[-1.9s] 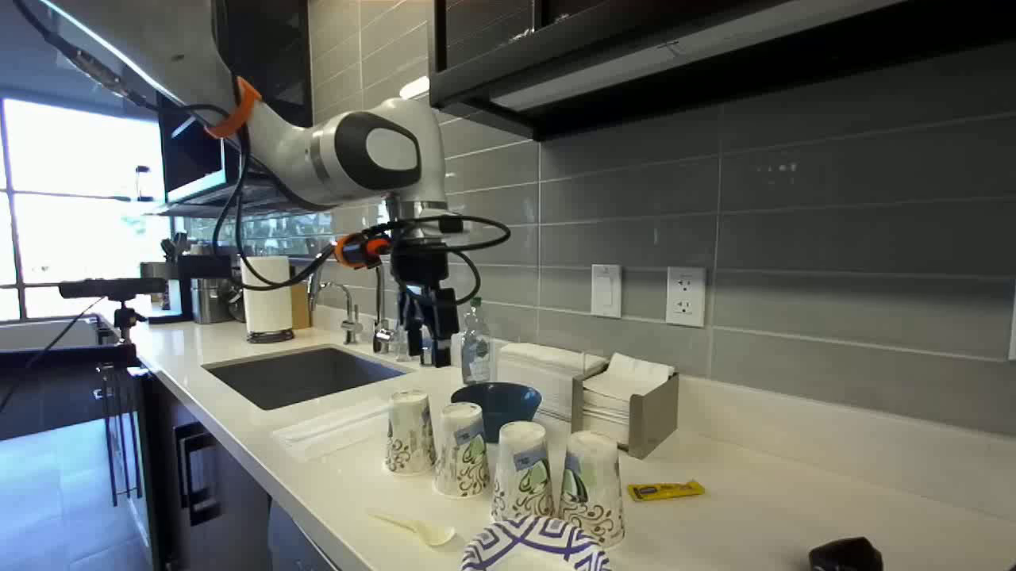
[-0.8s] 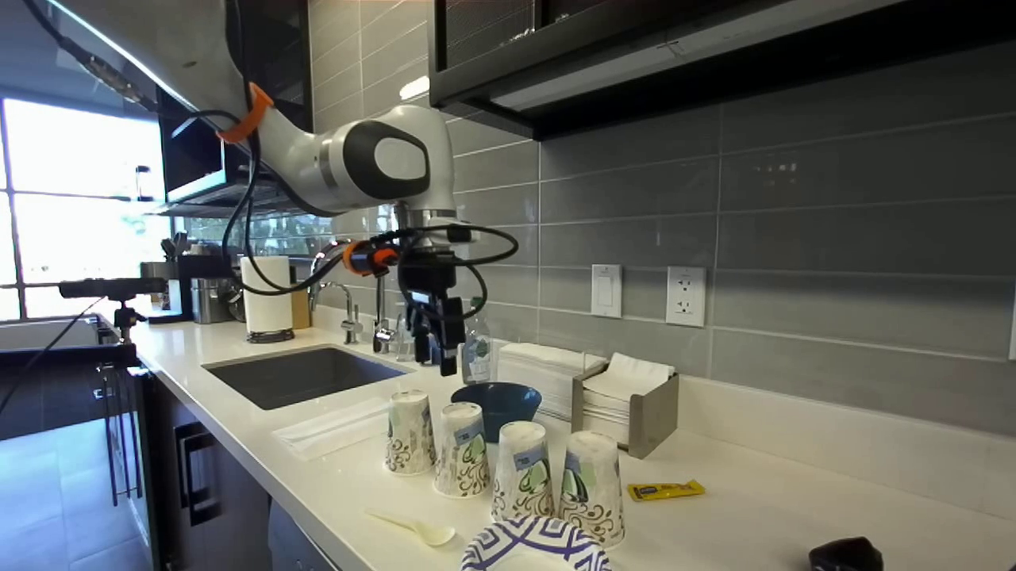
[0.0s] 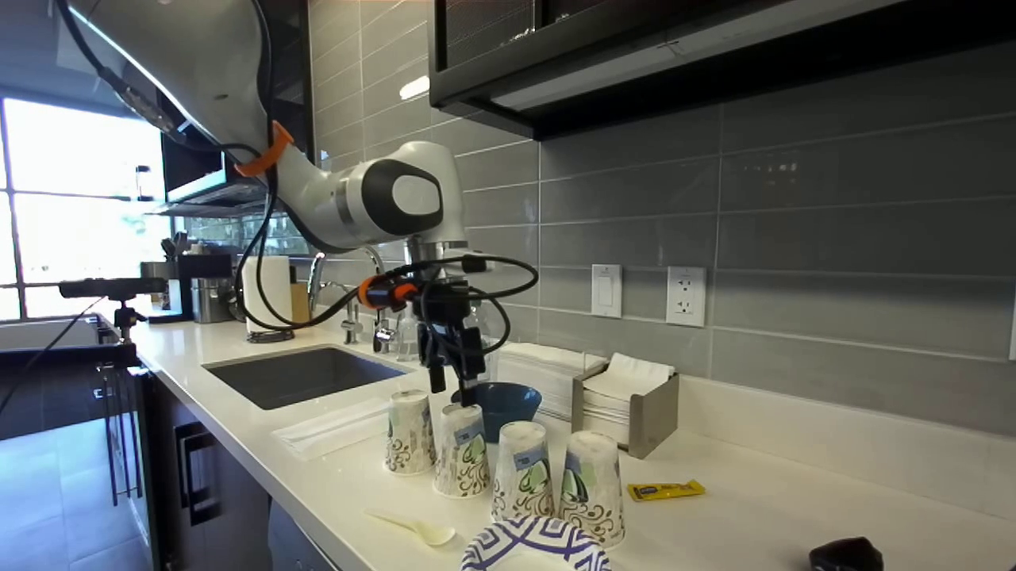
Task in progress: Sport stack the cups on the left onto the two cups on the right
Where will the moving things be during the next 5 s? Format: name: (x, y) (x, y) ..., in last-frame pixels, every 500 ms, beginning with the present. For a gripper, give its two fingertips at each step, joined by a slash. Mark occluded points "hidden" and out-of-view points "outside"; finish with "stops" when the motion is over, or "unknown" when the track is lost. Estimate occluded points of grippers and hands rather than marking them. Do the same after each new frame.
patterned paper cup: (462, 450) (462, 450) (462, 450) (464, 452) (462, 448) (457, 437) (451, 426) (464, 409) (488, 388) (513, 367) (529, 369)
gripper: (468, 404)/(440, 393) (477, 409)/(447, 398) (484, 419)/(458, 408) (480, 425)/(469, 420) (477, 422)/(476, 421) (468, 400)/(467, 400) (460, 389)/(459, 389) (464, 369)/(464, 368) (481, 325)/(480, 325) (516, 310)/(515, 310) (546, 325)/(545, 325)

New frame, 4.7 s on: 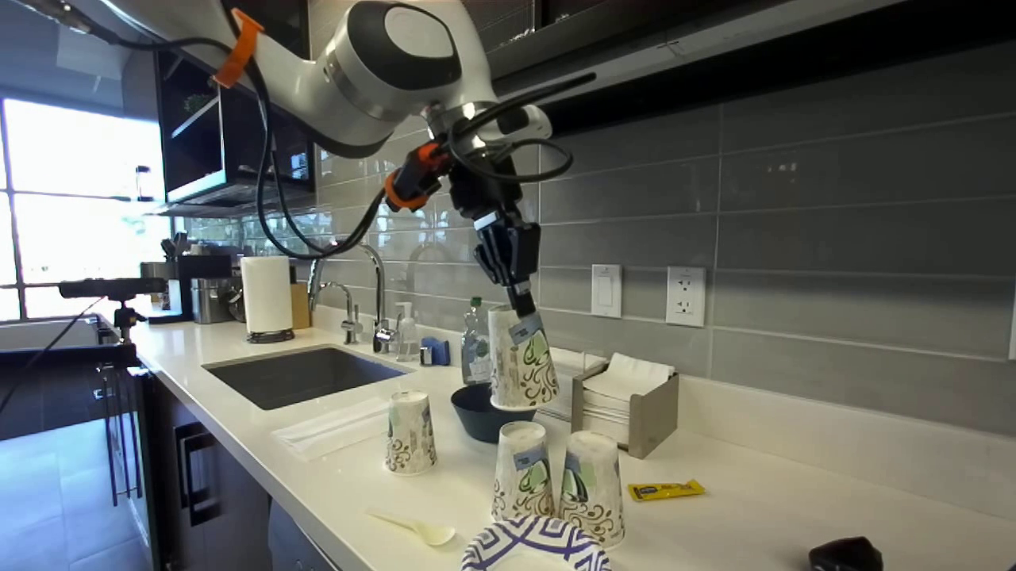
patterned paper cup: (521, 360) (533, 374) (544, 387) (552, 397) stops
gripper: (527, 313)/(526, 313) (552, 331)/(551, 331) (558, 346)/(557, 346) (571, 346)/(554, 346) (568, 314)/(533, 318) (502, 292)/(469, 294) (463, 321)/(426, 317) (459, 338)/(422, 333) (455, 374)/(416, 365) (447, 399)/(408, 386) (435, 411)/(410, 402)

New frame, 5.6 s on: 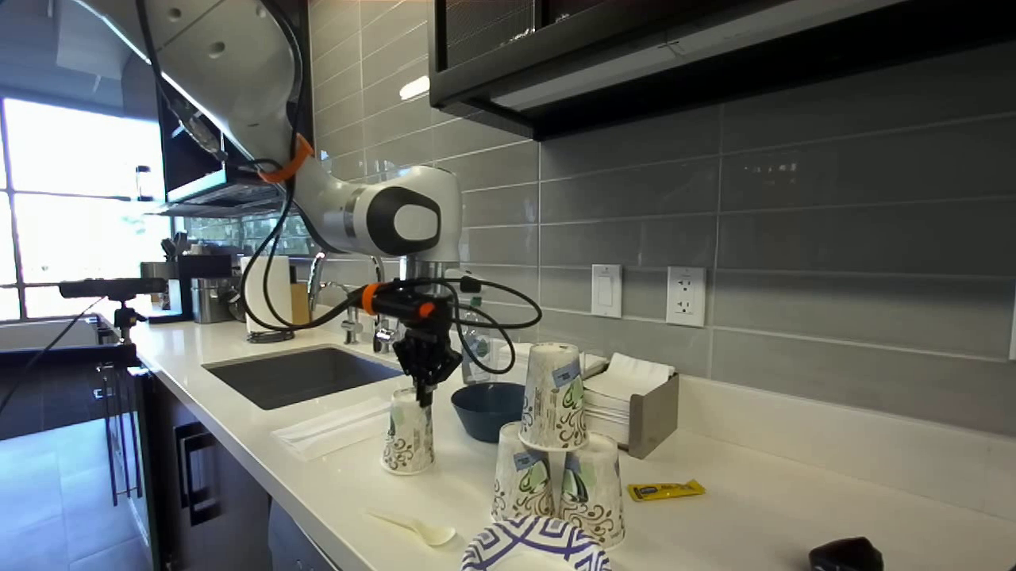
patterned paper cup: (408, 433) (412, 402) (403, 360) (417, 330) (435, 298) (484, 270) (525, 274) (541, 292) (547, 301) (553, 307) (555, 340)
gripper: (425, 405)/(424, 405) (426, 374)/(425, 374) (414, 330)/(413, 329) (421, 319)/(421, 319) (435, 250)/(434, 250) (482, 216)/(481, 217) (530, 224)/(529, 225) (547, 249)/(546, 249) (554, 258)/(552, 258) (558, 263)/(557, 263) (569, 267)/(560, 268)

